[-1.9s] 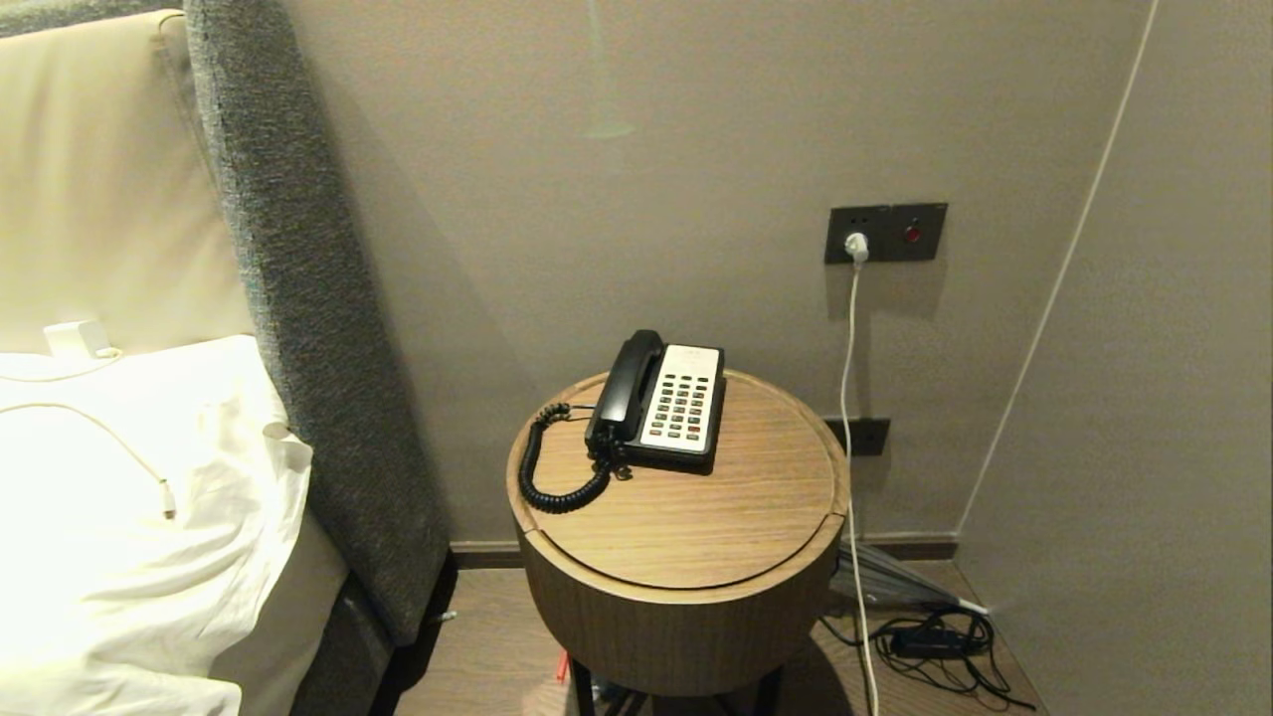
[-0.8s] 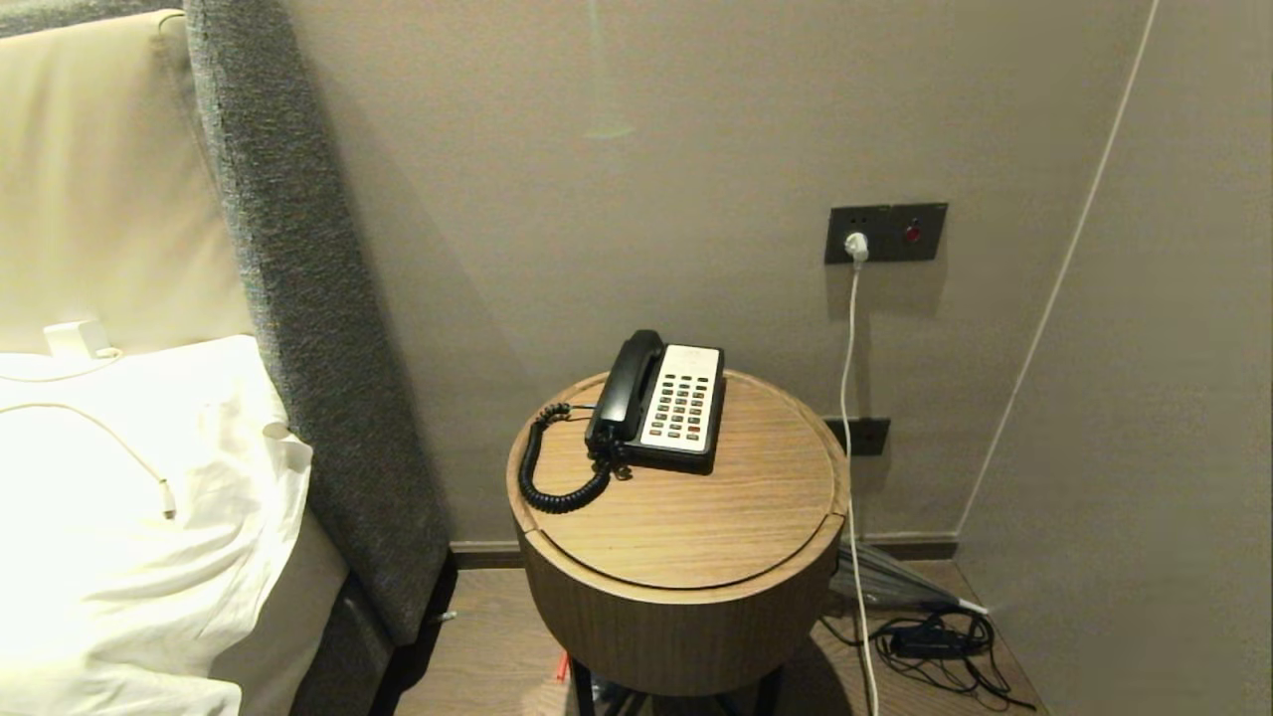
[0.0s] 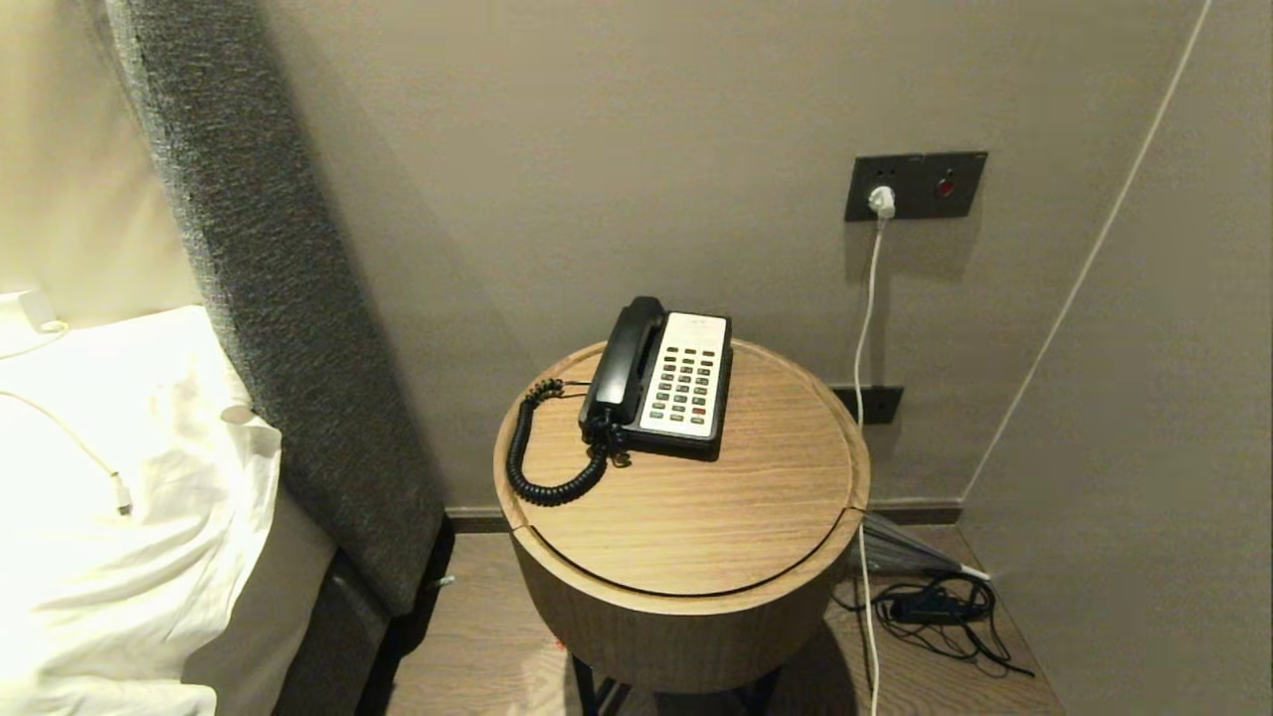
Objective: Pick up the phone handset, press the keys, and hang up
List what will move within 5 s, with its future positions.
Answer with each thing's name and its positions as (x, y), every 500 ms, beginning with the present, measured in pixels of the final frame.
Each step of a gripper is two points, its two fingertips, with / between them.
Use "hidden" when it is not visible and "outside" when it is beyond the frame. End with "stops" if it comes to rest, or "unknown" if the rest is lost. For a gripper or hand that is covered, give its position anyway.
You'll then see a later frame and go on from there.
black phone handset: (625, 360) (622, 336) (620, 312) (619, 292) stops
robot's left gripper: outside outside outside outside outside outside (234, 255)/(238, 256) (502, 221)/(507, 221) (582, 231)/(587, 232) (555, 240)/(634, 257) (559, 251)/(665, 276)

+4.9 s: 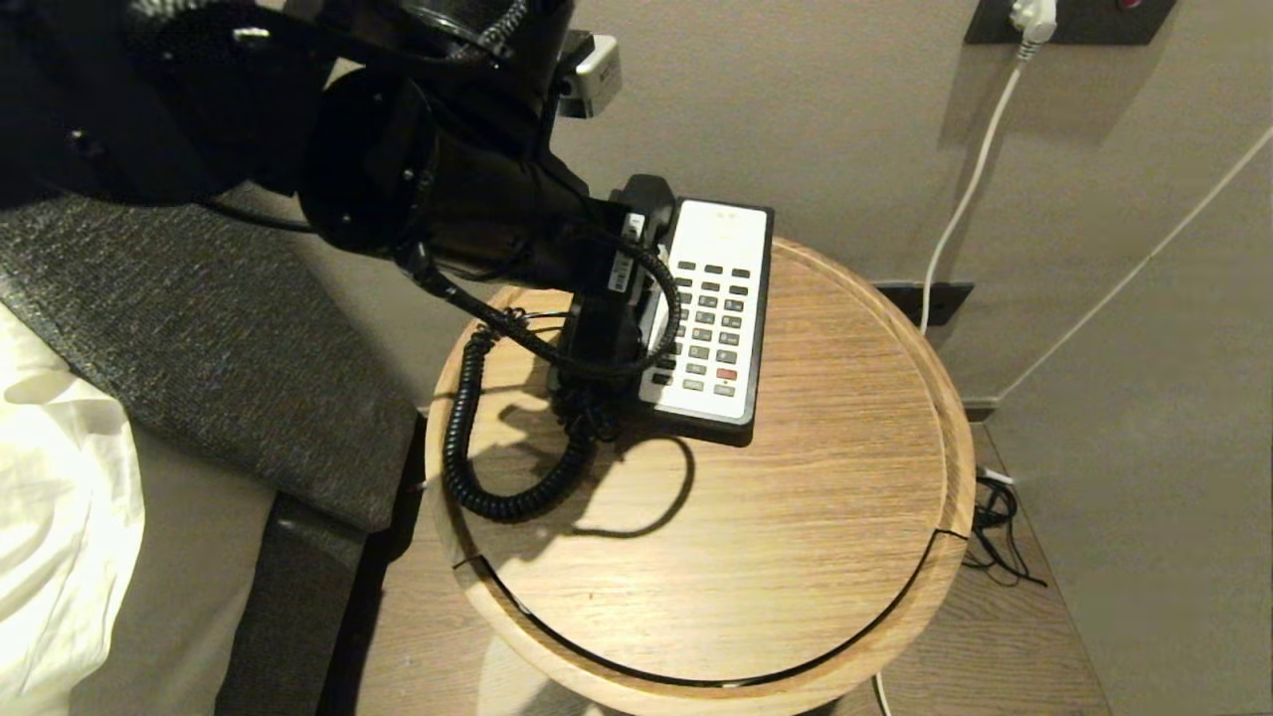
black phone handset: (619, 284) (619, 284) (619, 284) (613, 281) (598, 271) (563, 233) (455, 149) (204, 81) (10, 129) hidden hidden
robot's left gripper: (557, 249)/(661, 273) (554, 262)/(667, 291) (557, 264)/(672, 293) (583, 270)/(638, 283) (580, 260)/(627, 271) (547, 214)/(599, 222) (469, 130)/(533, 112) (181, 99)/(225, 30) outside outside outside

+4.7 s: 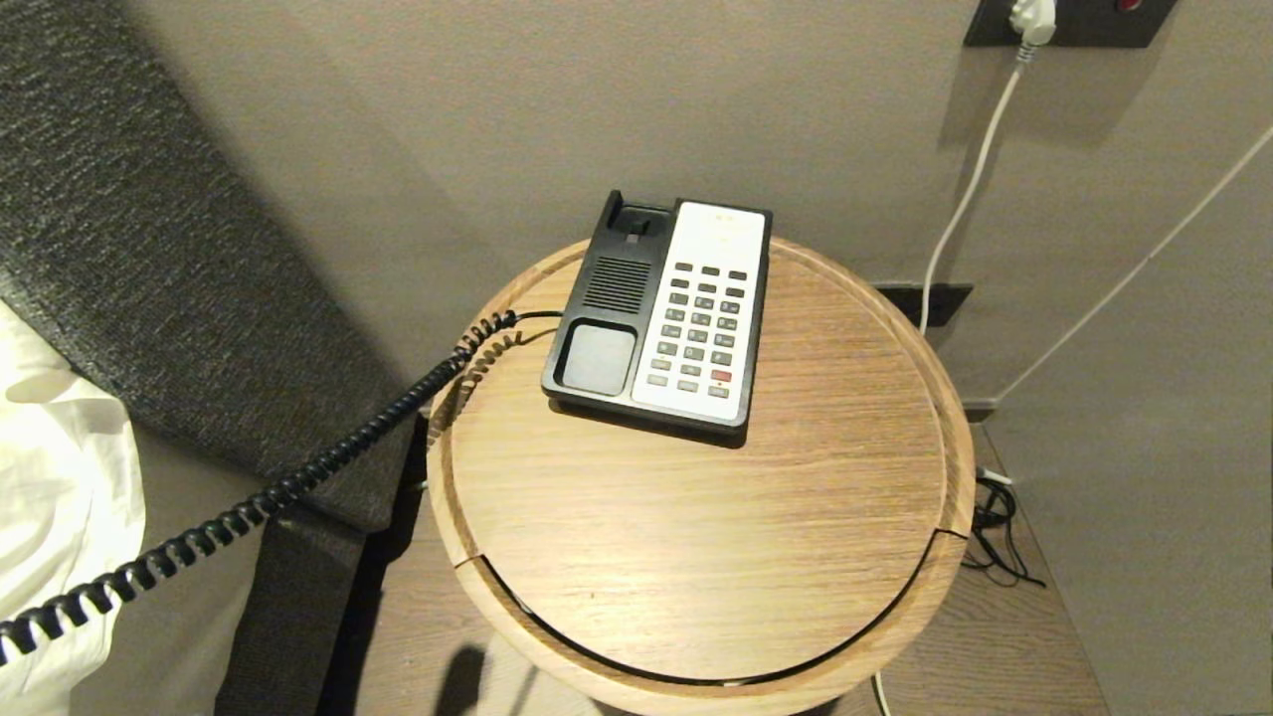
robot's right gripper: outside outside outside (1158, 231)/(1160, 231) (845, 229)/(848, 229) (768, 310)/(770, 310) (733, 315)/(735, 315) (723, 318)/(726, 318) (736, 311)/(739, 311) (737, 301)/(740, 300) (736, 301)/(739, 301)

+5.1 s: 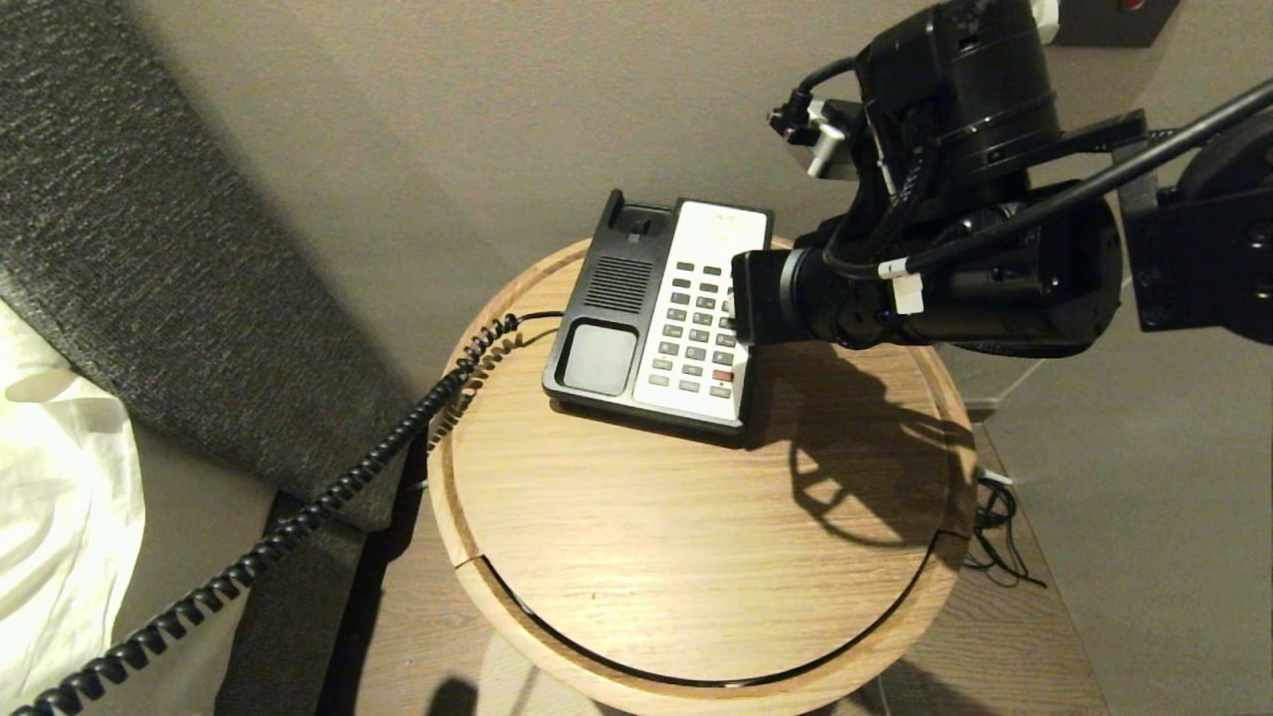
robot's right gripper: (736, 302)/(738, 301) (726, 313)/(729, 313) (729, 326)/(732, 326) (726, 332)/(728, 332) (723, 342)/(725, 342) (712, 330)/(714, 330) (698, 334)/(701, 333) (692, 336)/(694, 336) (698, 327)/(701, 327) (699, 345)/(701, 345) (709, 334)/(711, 333)

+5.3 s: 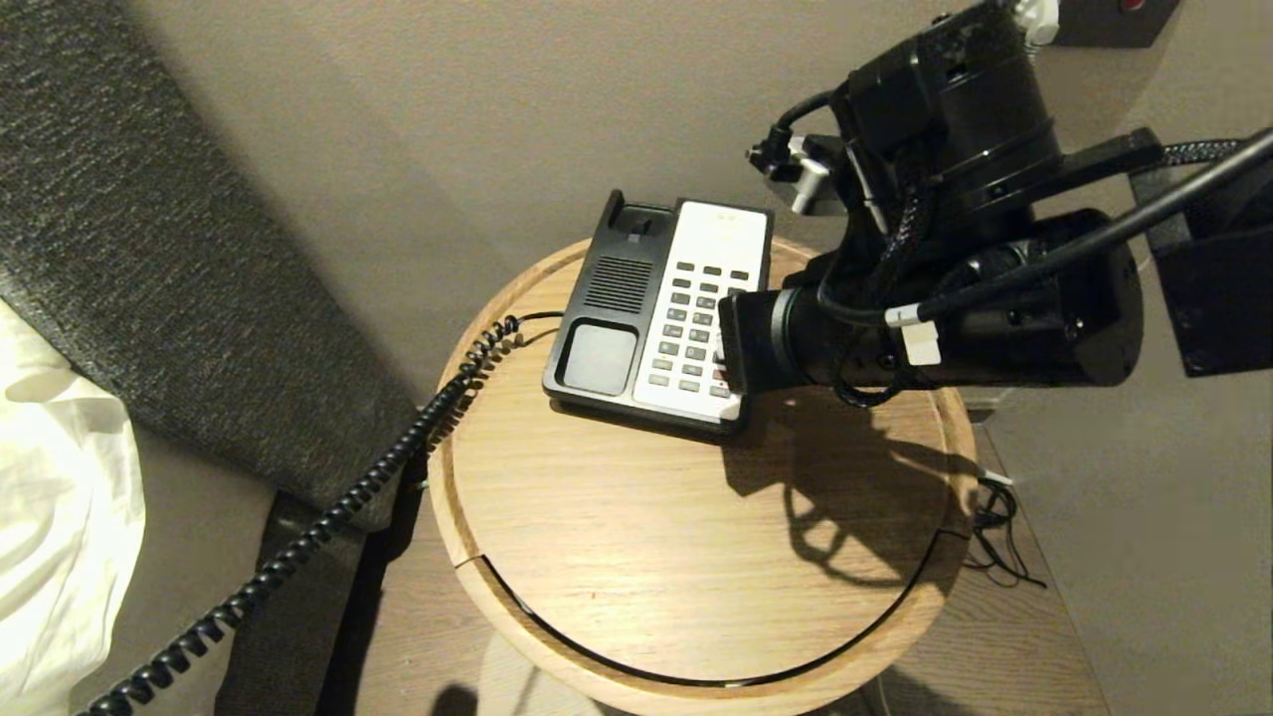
robot's right gripper: (724, 343)/(727, 343) (725, 367)/(728, 367) (720, 384)/(722, 383) (718, 386)/(720, 385) (718, 396)/(721, 396) (722, 389)/(725, 389) (729, 381)/(732, 381) (727, 385)/(730, 384) (726, 395)/(729, 394) (741, 362)/(744, 362) (797, 342)/(800, 342)

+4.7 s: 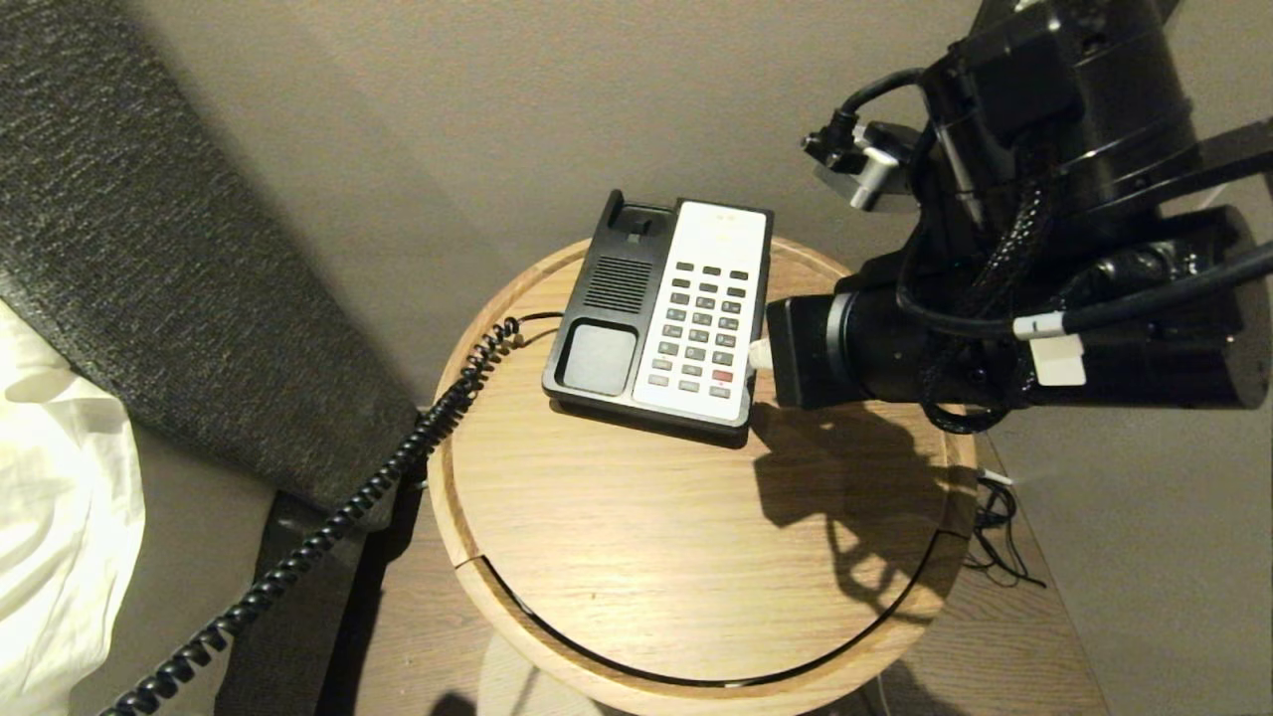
black phone handset: hidden (6, 434) (66, 390) (347, 275) (531, 249) (589, 254) (603, 255) (612, 268) (613, 278) stops
robot's left gripper: outside outside outside (373, 245)/(432, 250) (534, 217)/(592, 224) (568, 225)/(620, 231) (579, 234)/(628, 240) (591, 239)/(642, 246) (589, 268)/(656, 281) (551, 254)/(661, 270) (423, 246)/(568, 256)
robot's right gripper: (758, 353)/(760, 353) (888, 312)/(891, 312) outside outside outside outside outside outside outside outside outside

